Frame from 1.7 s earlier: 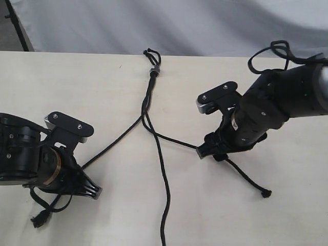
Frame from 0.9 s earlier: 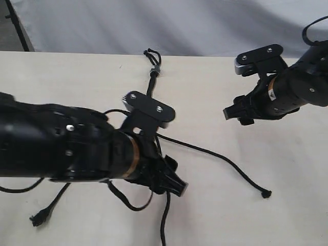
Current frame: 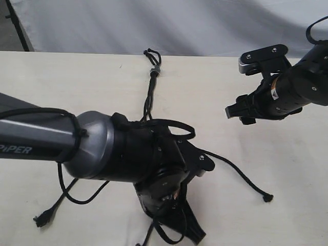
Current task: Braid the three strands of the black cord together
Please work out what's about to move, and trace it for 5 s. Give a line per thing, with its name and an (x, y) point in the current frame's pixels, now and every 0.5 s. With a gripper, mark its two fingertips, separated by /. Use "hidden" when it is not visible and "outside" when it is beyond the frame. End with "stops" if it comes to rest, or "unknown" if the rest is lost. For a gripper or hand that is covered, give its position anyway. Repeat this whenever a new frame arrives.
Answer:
robot's left gripper: (167, 215)/(169, 216) (99, 155)/(100, 156) (100, 165)/(101, 166) (134, 180)/(135, 181) (91, 162)/(92, 162) (91, 164)/(92, 165) (90, 167)/(91, 168) (89, 169)/(90, 169) (88, 169)/(89, 169) (85, 175)/(86, 175) (82, 178)/(83, 179)
robot's right gripper: (241, 117)/(271, 110) (237, 113)/(267, 107) (236, 112)/(266, 106) (235, 113)/(265, 106) (234, 114)/(264, 108) (168, 152)/(197, 137) outside/(155, 227) (193, 149)/(193, 148) (236, 150)/(237, 150) (198, 205)/(199, 204) (160, 161)/(160, 160)

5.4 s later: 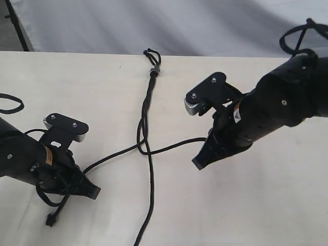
black three-strand cord: (149, 143) (149, 149) (149, 150) (149, 150) (149, 150) (146, 151) (142, 151) (140, 151) (145, 153) (149, 154) (146, 155)
robot's left gripper: (78, 184)/(79, 185) (76, 186)/(77, 187) (67, 181)/(88, 191) (75, 157)/(98, 166) (149, 215)/(168, 238) (161, 221)/(162, 222) (87, 152)/(87, 153) (84, 148)/(85, 149) (112, 176)/(112, 177) (102, 178)/(103, 179) (101, 171)/(102, 172)
robot's right gripper: (213, 148)/(214, 147) (220, 177)/(221, 176) (204, 173)/(228, 156) (196, 114)/(224, 97) (206, 110)/(235, 94) (222, 106)/(252, 93) (222, 106)/(252, 94) (219, 110)/(249, 99) (219, 110)/(249, 99) (214, 116)/(245, 108) (140, 201)/(169, 175)

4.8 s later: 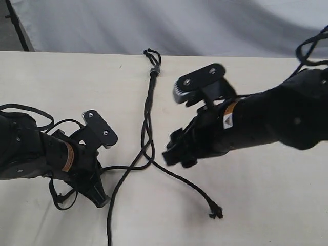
robot's left gripper: (101, 172)/(101, 172) (102, 171)/(102, 172) (102, 171)/(103, 172) (102, 171)/(103, 172) (102, 171)/(103, 172) (102, 171)/(103, 172) (87, 160)/(107, 180) (77, 121)/(99, 137) (63, 117)/(63, 117) (23, 104)/(23, 104) outside
robot's right gripper: (168, 154)/(197, 137) (115, 243)/(144, 211) outside/(126, 228) (120, 237)/(120, 236) (196, 138)/(196, 138) (209, 174)/(210, 174) (178, 234)/(178, 233) (179, 210)/(202, 190) (182, 145)/(232, 109) (225, 63)/(287, 31) (284, 28)/outside

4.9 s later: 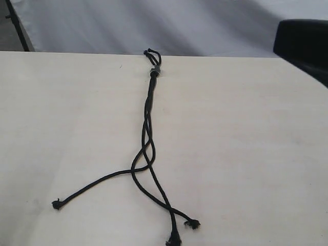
robot's right gripper: (276, 32)/outside (288, 26)/outside (288, 26)/outside (289, 25)/outside (254, 134)/(308, 98) (271, 147)/(272, 146) outside outside stops

